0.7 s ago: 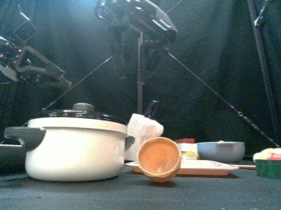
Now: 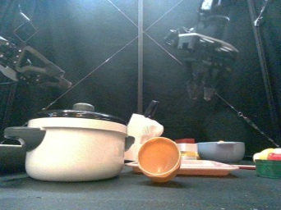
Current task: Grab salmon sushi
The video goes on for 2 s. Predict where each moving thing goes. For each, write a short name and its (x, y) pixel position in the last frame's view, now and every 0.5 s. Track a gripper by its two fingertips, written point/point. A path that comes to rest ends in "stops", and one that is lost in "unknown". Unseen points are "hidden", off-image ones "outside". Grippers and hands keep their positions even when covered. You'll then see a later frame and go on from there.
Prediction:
robot's left gripper: (68, 80)/(60, 71) (72, 73)/(65, 63) (71, 75)/(64, 65) stops
robot's right gripper: (186, 90)/(203, 92) (184, 121)/(199, 122) (175, 130)/(190, 133) (174, 142)/(190, 143) (175, 142)/(189, 143)

